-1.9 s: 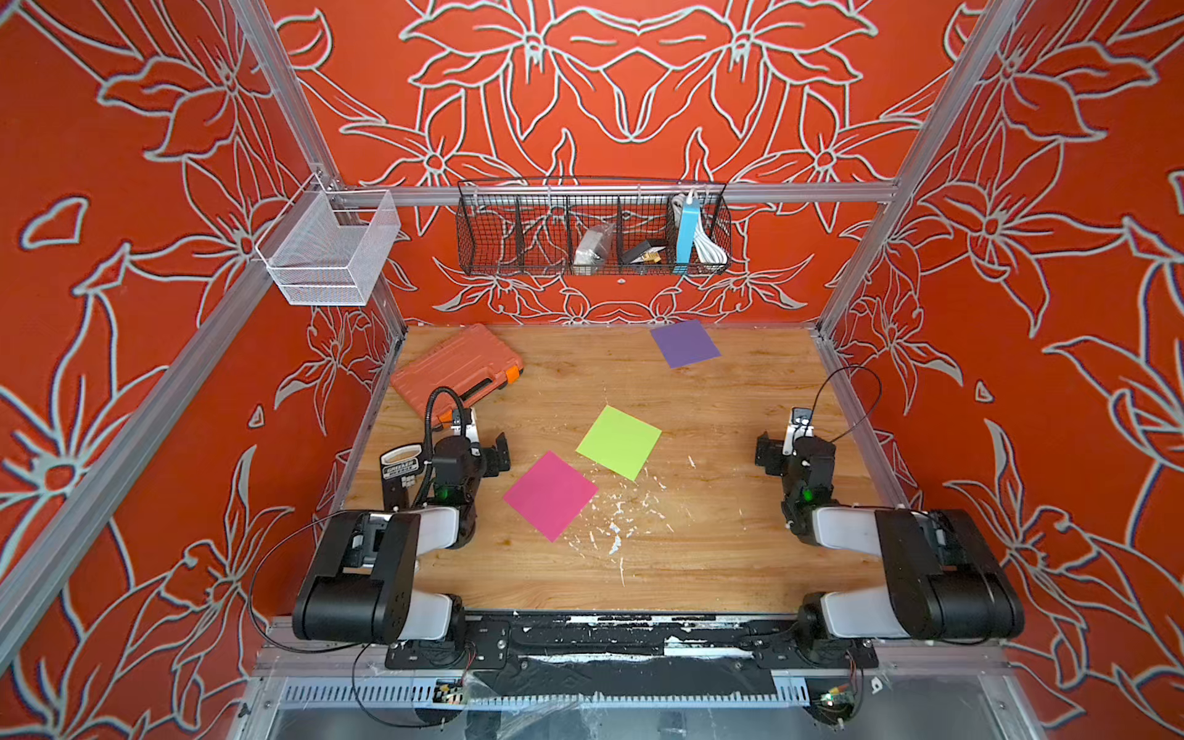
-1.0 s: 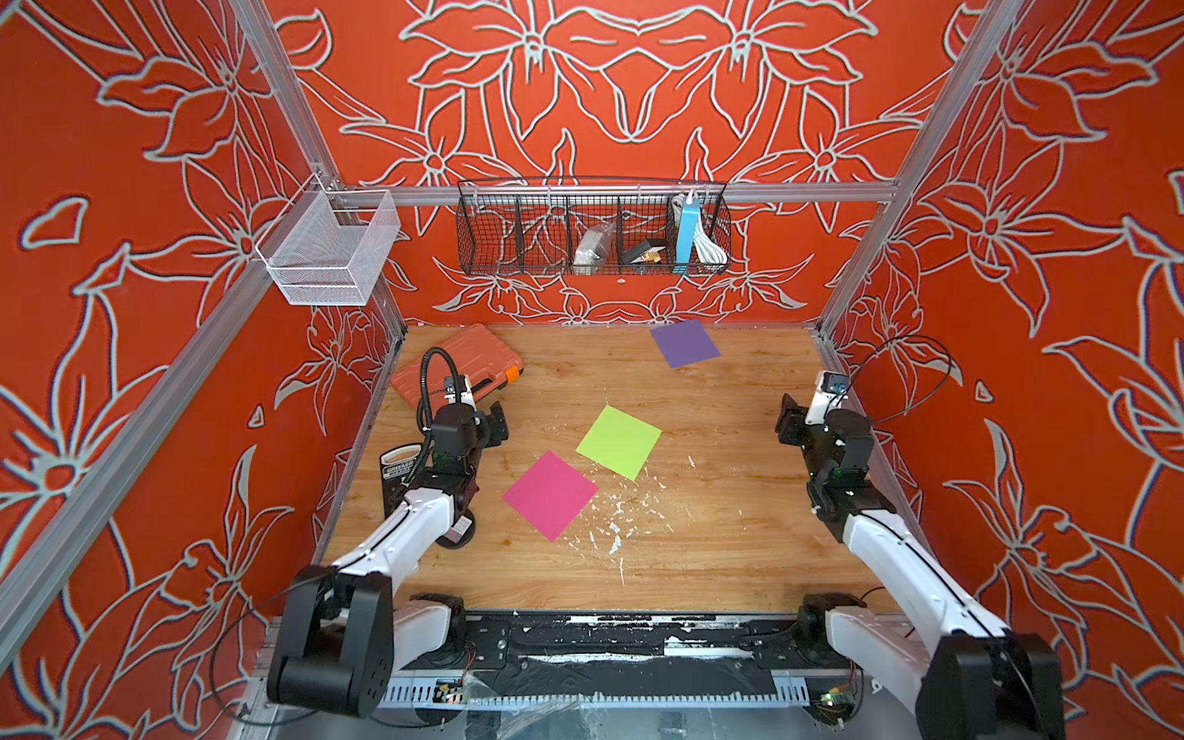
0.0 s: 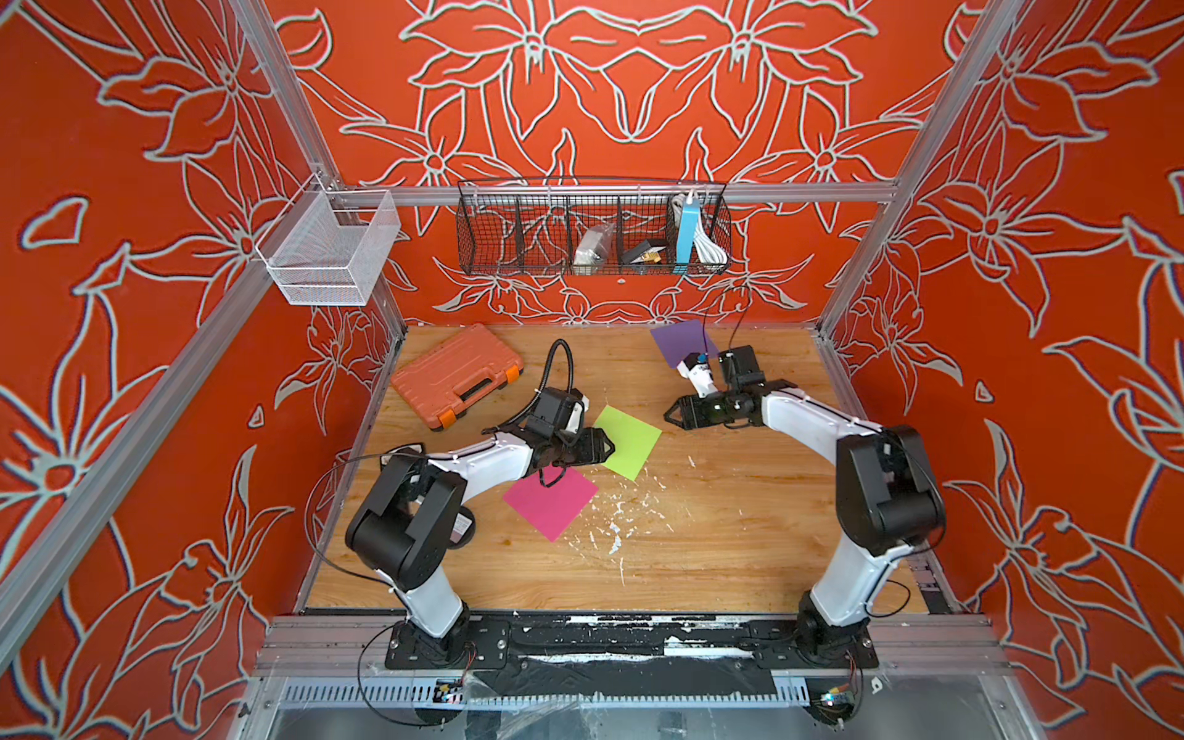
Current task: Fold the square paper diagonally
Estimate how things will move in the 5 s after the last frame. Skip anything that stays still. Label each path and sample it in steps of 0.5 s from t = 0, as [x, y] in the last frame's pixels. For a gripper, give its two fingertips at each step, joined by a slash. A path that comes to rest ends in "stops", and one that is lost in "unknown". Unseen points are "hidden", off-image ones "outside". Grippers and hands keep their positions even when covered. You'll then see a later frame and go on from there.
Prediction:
robot's right gripper: [665, 418]/[680, 415] [639, 410]/[656, 404] [639, 421]/[656, 416] [647, 431]/[667, 429] [654, 423]/[671, 426] [653, 425]/[669, 428] [640, 428]/[656, 433] [627, 426]/[642, 438] [626, 410]/[639, 423] [638, 420]/[651, 426] [646, 423]/[652, 426]

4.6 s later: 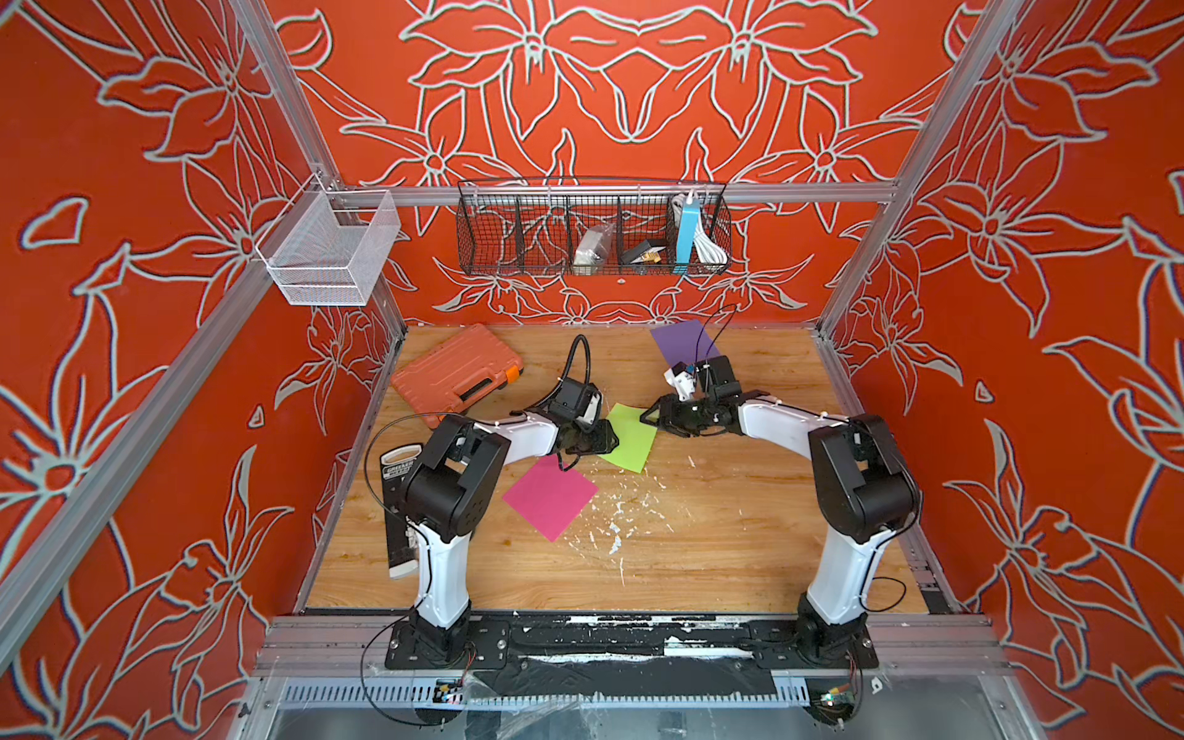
lime green square paper: [625, 438] [630, 442] [634, 446] [638, 450] [643, 455] [647, 457] [649, 458] stops
robot's right gripper: [640, 419]/[652, 424] [647, 424]/[652, 425] [656, 427]/[656, 427] [666, 431]/[666, 431] [671, 441]/[671, 441] [675, 442]/[675, 442] [660, 447]/[669, 446] [640, 450]/[658, 447] [628, 448]/[645, 448] [634, 454]/[651, 454] [674, 436]/[702, 438]

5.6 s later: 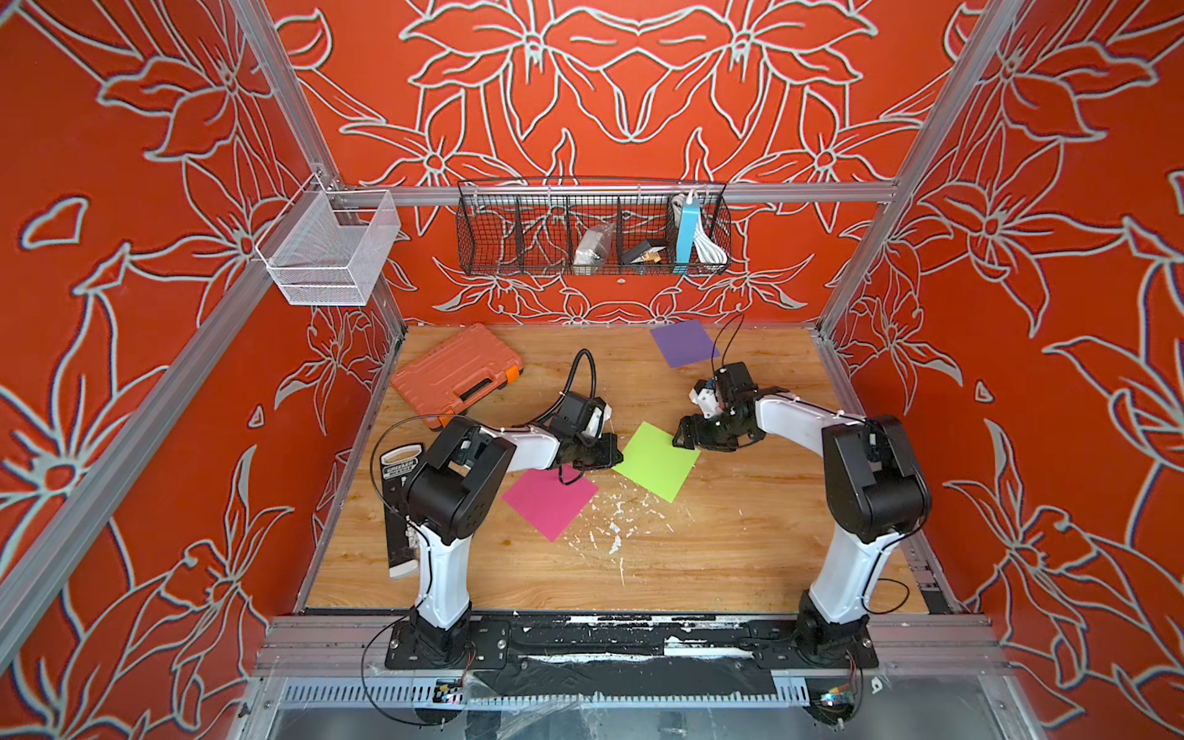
robot's right gripper: [674, 443]/[700, 445] [661, 443]/[680, 448] [646, 441]/[663, 451] [642, 435]/[659, 447] [643, 442]/[665, 449] [665, 434]/[691, 438] [689, 441]/[710, 446] [687, 451]/[703, 458] [659, 451]/[679, 463] [642, 432]/[657, 448] [643, 434]/[659, 447]

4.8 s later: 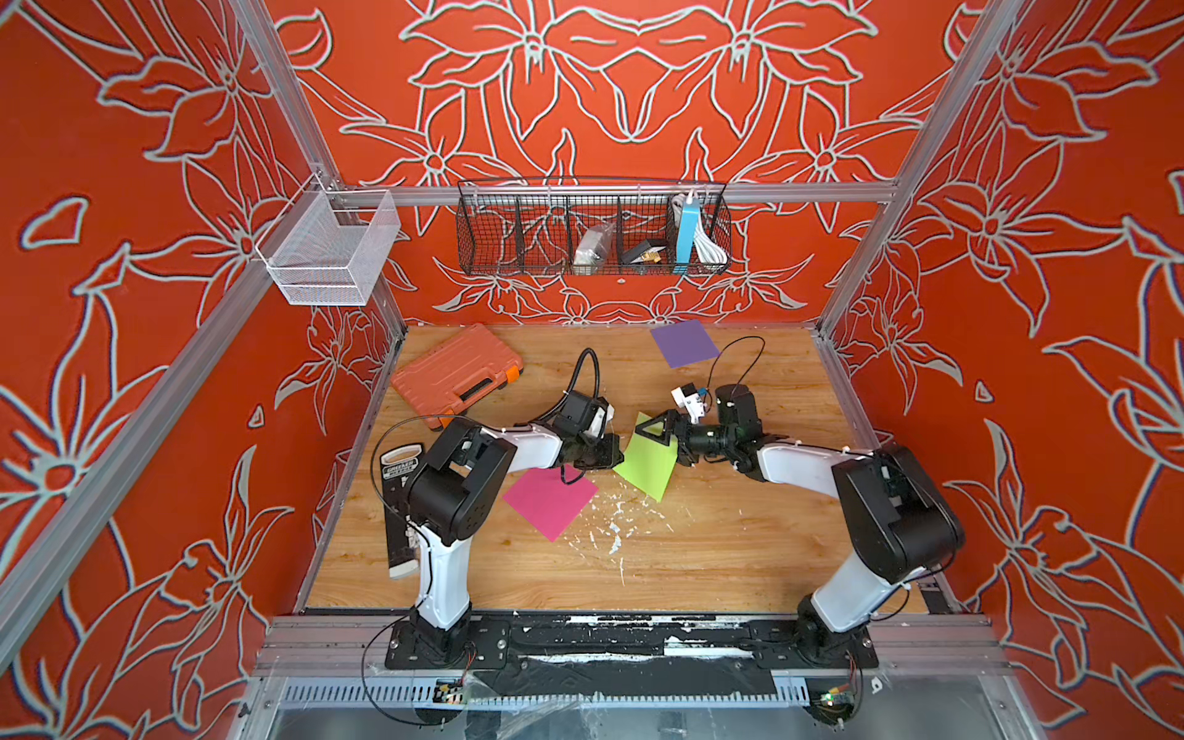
robot's right gripper: [637, 430]/[651, 446] [655, 435]/[674, 442] [666, 452]/[680, 455] [675, 454]/[675, 454] [655, 454]/[655, 454] [644, 454]/[644, 454] [636, 457]/[636, 457] [631, 458]/[632, 458] [629, 462]/[630, 462] [628, 463]/[630, 463] [616, 460]/[633, 460]

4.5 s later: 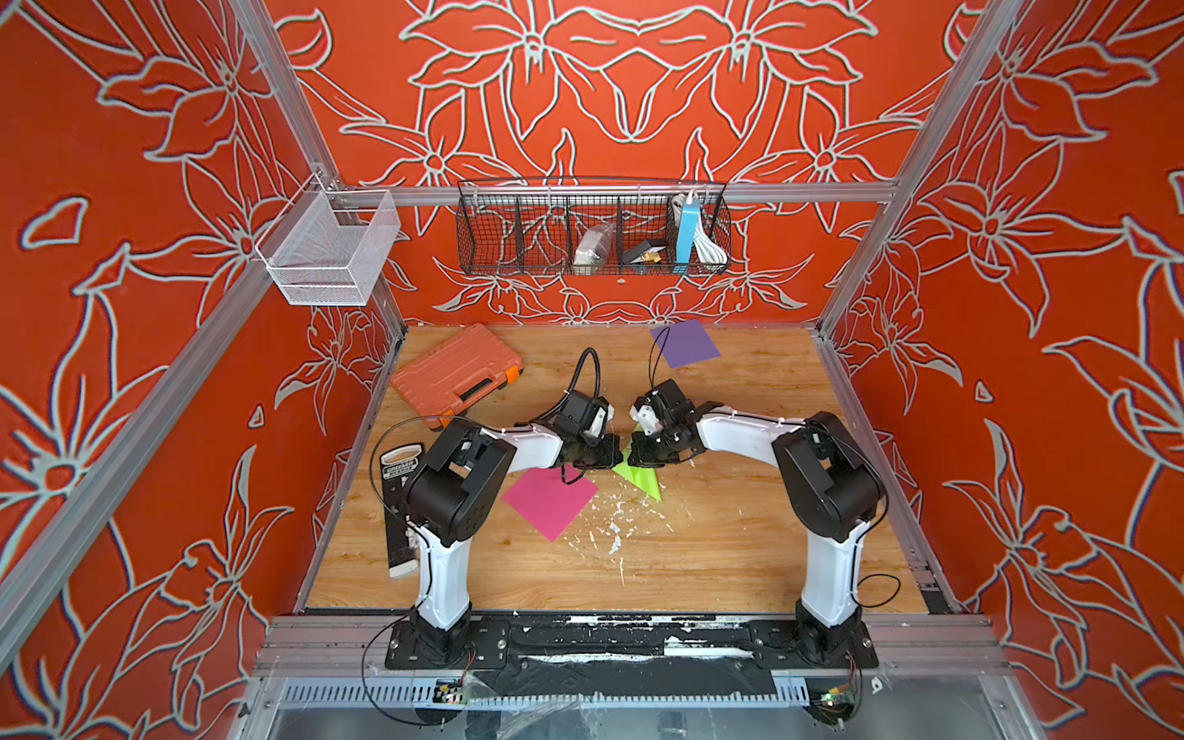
robot's right gripper: [628, 463]/[630, 463] [616, 460]/[633, 460] [614, 459]/[633, 459] [625, 461]/[630, 461] [628, 461]/[629, 461] [628, 461]/[629, 461] [632, 462]/[633, 462] [637, 454]/[637, 454] [647, 456]/[647, 456] [652, 454]/[652, 454] [659, 451]/[659, 451]

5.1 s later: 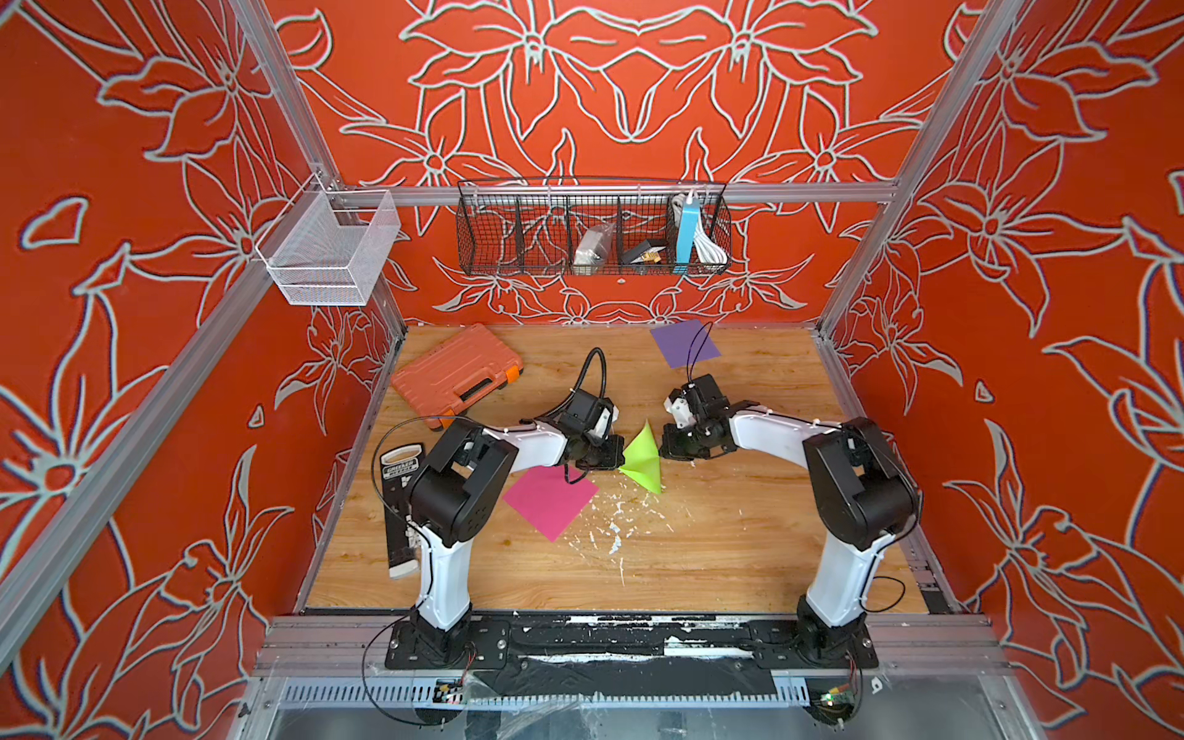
robot's right gripper: [660, 452]/[660, 452] [645, 450]/[645, 450] [644, 447]/[644, 447] [649, 437]/[649, 437] [651, 428]/[651, 428] [656, 421]/[656, 421] [650, 449]/[650, 449] [645, 462]/[645, 462] [646, 467]/[646, 467] [660, 469]/[660, 469] [666, 468]/[666, 468]

